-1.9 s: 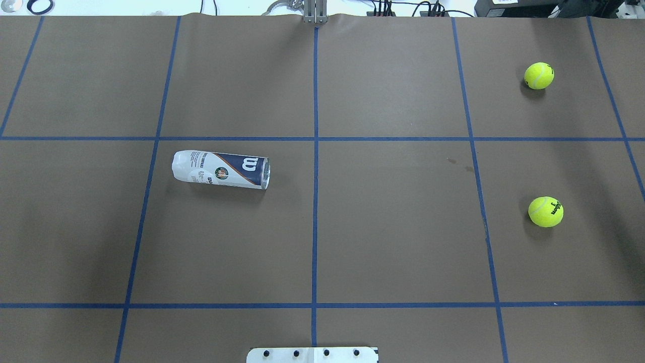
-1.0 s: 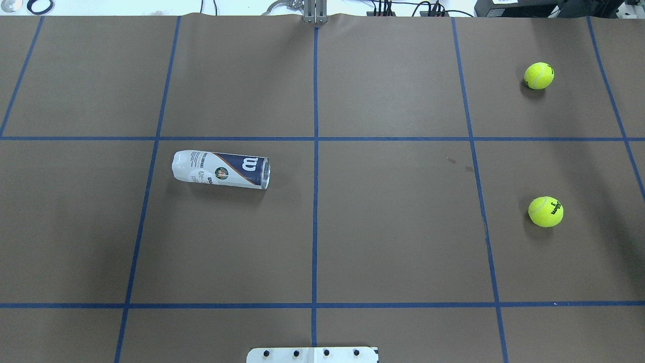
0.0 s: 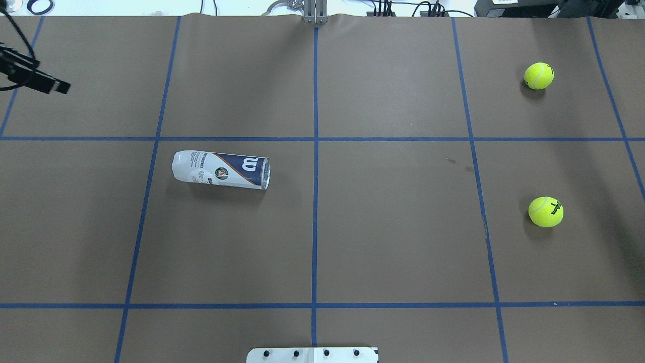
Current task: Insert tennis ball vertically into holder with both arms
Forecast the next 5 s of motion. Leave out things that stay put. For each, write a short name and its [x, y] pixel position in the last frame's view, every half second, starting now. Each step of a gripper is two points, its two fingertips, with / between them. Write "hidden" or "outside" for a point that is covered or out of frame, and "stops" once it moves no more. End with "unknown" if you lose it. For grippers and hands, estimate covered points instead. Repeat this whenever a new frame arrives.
robot's left gripper: [32, 67]/[60, 89] [155, 89]/[174, 115] [231, 116]/[242, 150] [255, 131]/[260, 169] [262, 146]/[264, 184] [269, 151]/[266, 189] [269, 158]/[263, 195] [268, 159]/[261, 195] [267, 160]/[261, 195] [266, 160]/[261, 194] [269, 159]/[264, 189]

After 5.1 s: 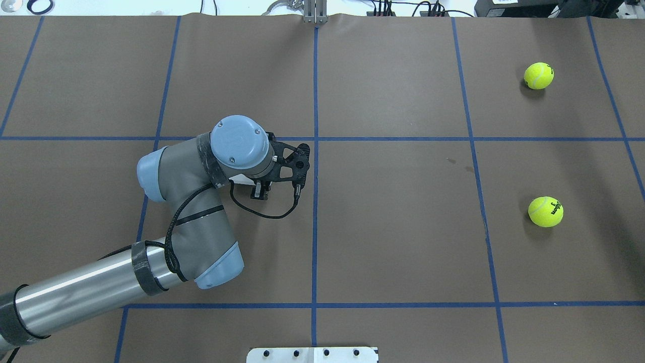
white and navy tennis ball can: [225, 166] [248, 151] [298, 135] [338, 120] [348, 114] [342, 118] [327, 138] [323, 149] stops
robot's left gripper: [270, 158]/[265, 188] [293, 122]/[291, 154] [328, 93]/[341, 127] [345, 79]/[368, 109] [343, 74]/[371, 102] [327, 81]/[355, 106] [311, 104]/[337, 129] [314, 115]/[339, 139] stops
robot's right gripper: outside outside outside [628, 116]/outside [607, 116]/[642, 108] [600, 117]/[634, 109] [596, 120]/[630, 112] stops

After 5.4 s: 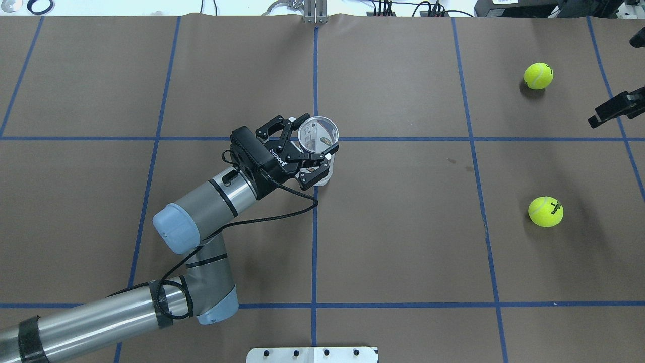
yellow tennis ball: [545, 212] [545, 212] [545, 212] [545, 212] [545, 212] [545, 212] [545, 212] [543, 210] [500, 170] [452, 131] [397, 121]
robot's right gripper: [592, 124]/[626, 115] [587, 127]/[622, 119] [575, 146]/[608, 139] [533, 172]/[566, 167] [530, 196]/[563, 189] [527, 207]/[560, 199] [530, 213]/[555, 206] [527, 211]/[551, 205] [489, 164]/[514, 159] [435, 127]/[465, 127] [376, 114]/[407, 120]

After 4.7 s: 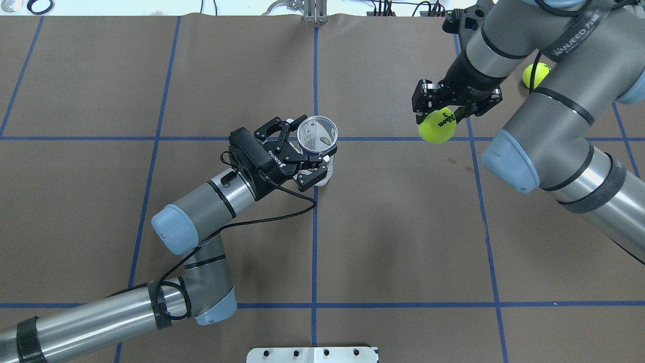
yellow tennis ball: [437, 125] [384, 120] [344, 119] [324, 120] [320, 123] [317, 164] stops
robot's right gripper: [419, 121]/[449, 123] [353, 112]/[385, 119] [317, 112]/[350, 120] [305, 113]/[338, 121] [303, 117]/[335, 124] [297, 117]/[341, 126] [314, 112]/[358, 121] [410, 83]/[450, 86] [478, 51]/[516, 49] [503, 45]/[540, 41] [507, 59]/[541, 54]

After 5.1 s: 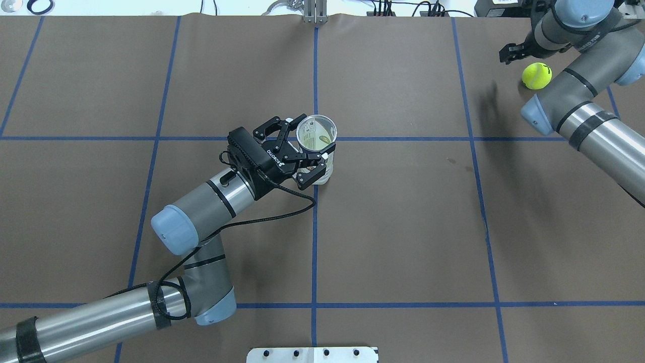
yellow tennis ball: [538, 76] [538, 76] [538, 75] [535, 72] [495, 59] [430, 73] [384, 89] [358, 102] [340, 114] [322, 125] [318, 136]
robot's right gripper: [508, 61]/[542, 55] [515, 72]/[549, 64] [519, 79]/[551, 71] [520, 74]/[546, 68] [481, 55]/[507, 54] [413, 69]/[440, 77] [342, 89]/[370, 103] [316, 102]/[346, 117] [307, 111]/[338, 126] [306, 118]/[336, 132] [303, 116]/[341, 133]

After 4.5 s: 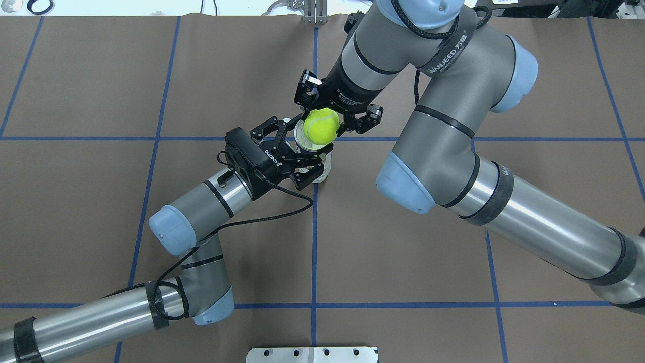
yellow tennis ball: [321, 126] [318, 137] [314, 147] stops
robot's left gripper: [305, 118]/[331, 144] [304, 119]/[330, 144] [304, 119]/[330, 144] [303, 118]/[331, 145] [290, 114]/[321, 143] [232, 113]/[264, 143] [151, 77]/[187, 99] [90, 50]/[129, 63] [27, 38]/[70, 46] outside/[21, 78] outside
robot's right gripper: [306, 118]/[336, 132] [302, 115]/[342, 133] [301, 114]/[343, 133] [316, 105]/[358, 125] [350, 94]/[391, 112] [414, 94]/[454, 104] [473, 91]/[512, 94] [504, 92]/[545, 91] [529, 89]/[570, 87] [566, 82]/[608, 79] [621, 83]/outside

